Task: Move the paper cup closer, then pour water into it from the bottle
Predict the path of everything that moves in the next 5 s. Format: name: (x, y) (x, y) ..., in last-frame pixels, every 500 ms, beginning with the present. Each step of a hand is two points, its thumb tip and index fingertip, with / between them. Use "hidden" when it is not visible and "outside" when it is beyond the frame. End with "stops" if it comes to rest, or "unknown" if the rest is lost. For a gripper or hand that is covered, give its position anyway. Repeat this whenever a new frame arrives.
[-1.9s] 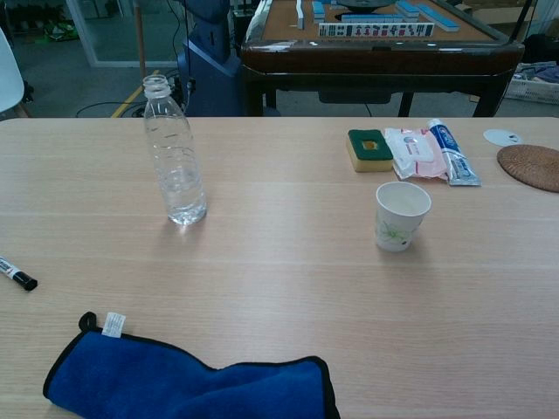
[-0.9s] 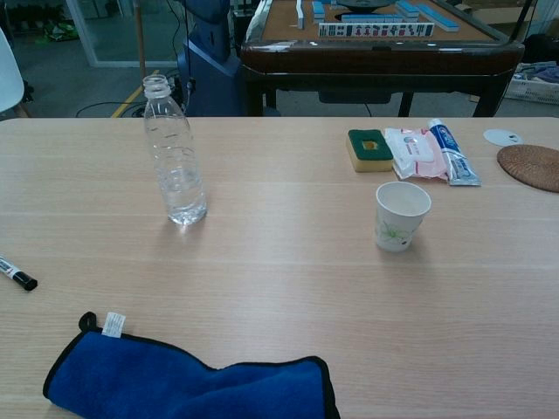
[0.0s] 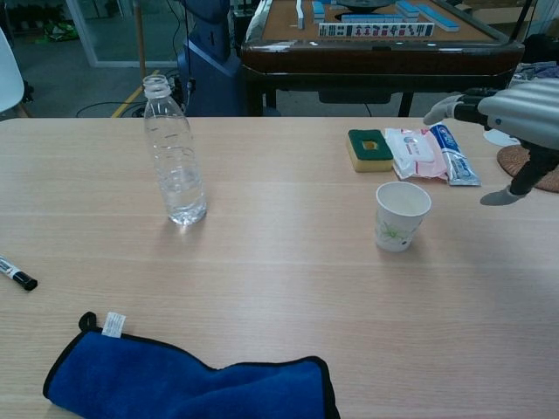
white paper cup: (400, 216) (400, 216) (400, 216) (402, 216) (391, 208) (349, 191) (313, 188) (295, 193) (276, 198) (261, 202) (255, 202)
right robot hand: (482, 202)/(425, 121) (442, 222)/(384, 150) (421, 234)/(375, 178) (412, 235)/(377, 192) (398, 225)/(368, 187) (357, 209)/(328, 171) (321, 206)/(293, 167) (301, 209)/(275, 171) (282, 214)/(257, 175) (266, 216)/(242, 180) (262, 218)/(235, 179)

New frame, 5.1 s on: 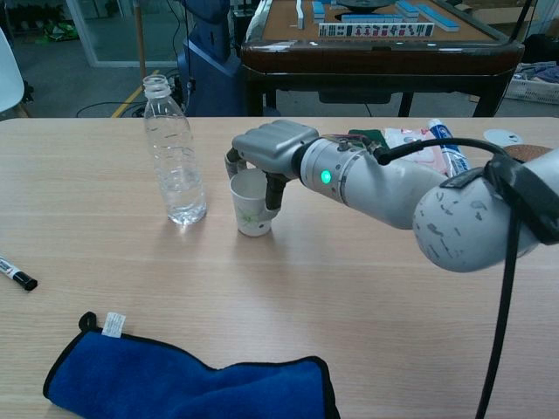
right robot hand: (261, 218)/(233, 179) (261, 214)/(220, 161) (286, 190)/(241, 131) (410, 166)/(357, 95) (483, 166)/(427, 84) outside outside outside outside outside outside
left robot hand: outside outside outside outside outside outside outside (23, 160)/(30, 75) (58, 162)/(62, 82) (106, 167)/(106, 94) (141, 173)/(140, 106)

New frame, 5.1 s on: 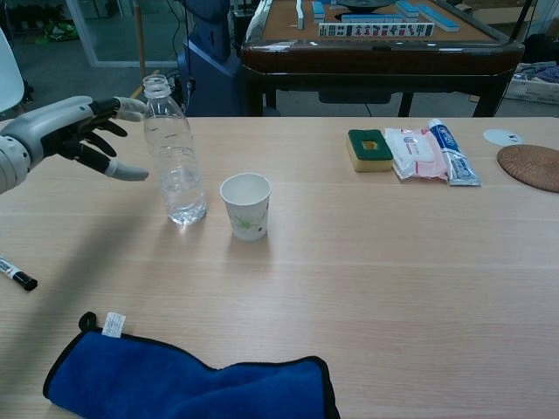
clear plastic water bottle: (174, 155) (174, 155) (174, 155) (174, 155) (177, 155) (182, 157) (179, 158) (170, 158) (155, 145) (136, 138) (128, 148)
left robot hand: (147, 175)/(147, 109) (161, 175)/(157, 115) (175, 178)/(169, 125) (181, 179)/(176, 135) (194, 180)/(187, 140) (202, 182)/(193, 146) (199, 181)/(191, 154) (191, 180)/(181, 157) (176, 170)/(166, 145) (156, 169)/(149, 138) (144, 182)/(139, 150)

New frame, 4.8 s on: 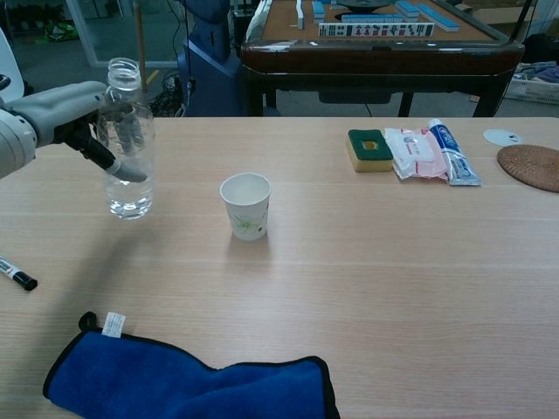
clear plastic water bottle: (127, 142) (130, 156) (141, 152) (146, 155) (150, 155) (161, 154) (162, 155) (160, 161) (159, 159) (159, 156) (159, 153)
left robot hand: (145, 177)/(140, 146) (142, 189)/(137, 156) (150, 187)/(146, 152) (155, 189)/(152, 152) (157, 189)/(155, 152) (164, 187)/(163, 150) (162, 187)/(162, 150) (155, 191)/(158, 155) (152, 189)/(156, 153) (149, 187)/(156, 151) (147, 184)/(156, 148)

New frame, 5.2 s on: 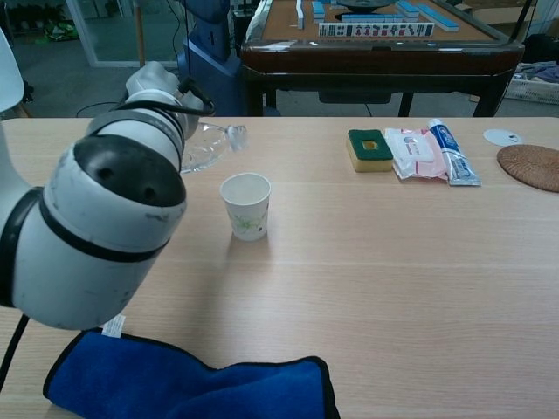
clear plastic water bottle: (159, 152) (154, 149) (150, 145) (150, 143) (149, 143) (146, 144) (143, 144) (140, 145) (140, 149) (147, 154) (156, 155)
left robot hand: (146, 182)/(155, 148) (140, 179)/(151, 145) (134, 175)/(148, 141) (132, 172)/(147, 138) (131, 171)/(147, 139) (128, 171)/(144, 139) (124, 172)/(141, 140) (122, 174)/(138, 141) (124, 178)/(138, 144) (136, 184)/(145, 149) (154, 185)/(156, 149)

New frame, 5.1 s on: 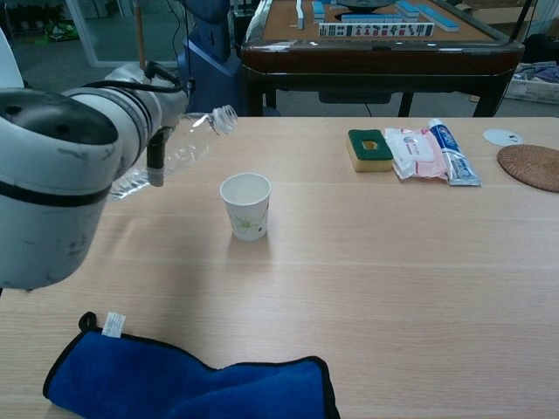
clear plastic water bottle: (157, 155) (142, 127) (125, 109) (109, 109) (97, 123) (93, 136) (89, 149) (87, 155) (84, 161) (82, 166) (78, 168)
left robot hand: (157, 185)/(158, 149) (151, 160)/(143, 125) (141, 143)/(124, 99) (131, 141)/(109, 94) (121, 152)/(101, 118) (118, 162)/(99, 134) (114, 174)/(96, 150) (113, 178)/(95, 158) (110, 184)/(92, 164) (107, 189)/(90, 168) (104, 190)/(86, 170)

